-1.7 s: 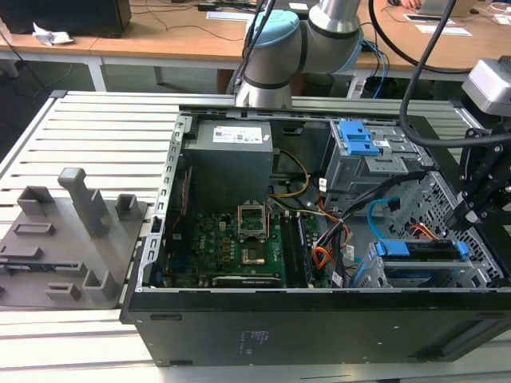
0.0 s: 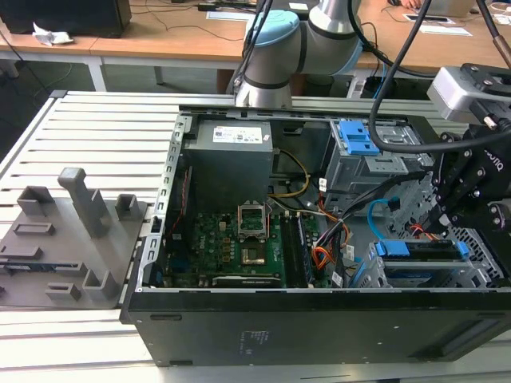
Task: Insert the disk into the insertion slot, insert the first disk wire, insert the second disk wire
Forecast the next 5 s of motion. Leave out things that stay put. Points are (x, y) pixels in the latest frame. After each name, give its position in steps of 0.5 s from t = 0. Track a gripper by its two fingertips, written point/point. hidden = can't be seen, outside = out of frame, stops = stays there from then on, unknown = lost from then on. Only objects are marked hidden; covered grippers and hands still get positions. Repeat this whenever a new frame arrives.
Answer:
gripper: (432, 227)/(432, 227) (432, 227)/(432, 227) (428, 220)/(435, 234) (425, 216)/(435, 235) (423, 218)/(437, 237) (421, 215)/(436, 234) (414, 202)/(427, 219) (409, 192)/(422, 208) (406, 188)/(419, 203) (406, 188)/(419, 203) (395, 187)/(409, 202)

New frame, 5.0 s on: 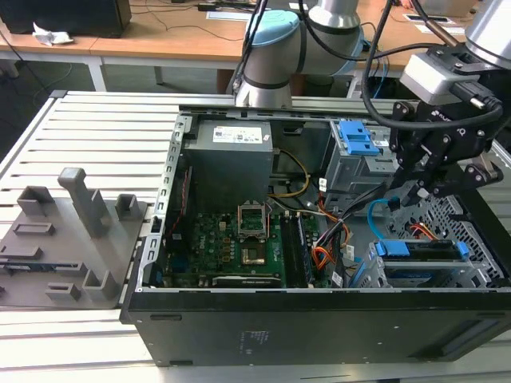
blue SATA cable: (378, 212) (378, 212) (378, 213) (378, 213) (380, 214) (382, 214) (385, 214) (388, 214) (389, 214) (392, 217) (396, 220)
gripper: (395, 187)/(409, 202) (390, 193)/(403, 208) (388, 200)/(402, 215) (389, 200)/(402, 215) (393, 206)/(397, 209) (401, 206)/(405, 209) (411, 206)/(414, 210) (410, 206)/(414, 210) (410, 205)/(412, 209) (414, 215)/(417, 219) (421, 233)/(424, 237)

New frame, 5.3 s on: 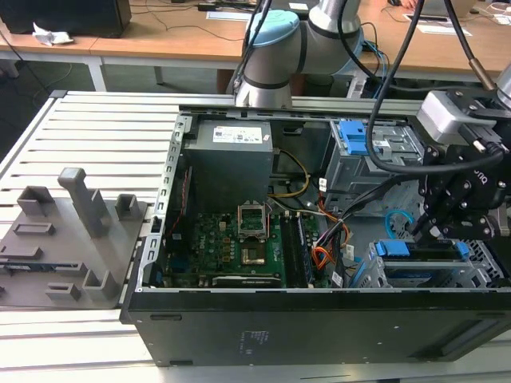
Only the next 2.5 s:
gripper: (421, 234)/(423, 238) (424, 234)/(427, 238) (425, 236)/(427, 241) (426, 239)/(428, 244) (425, 242)/(427, 247) (424, 239)/(428, 249)

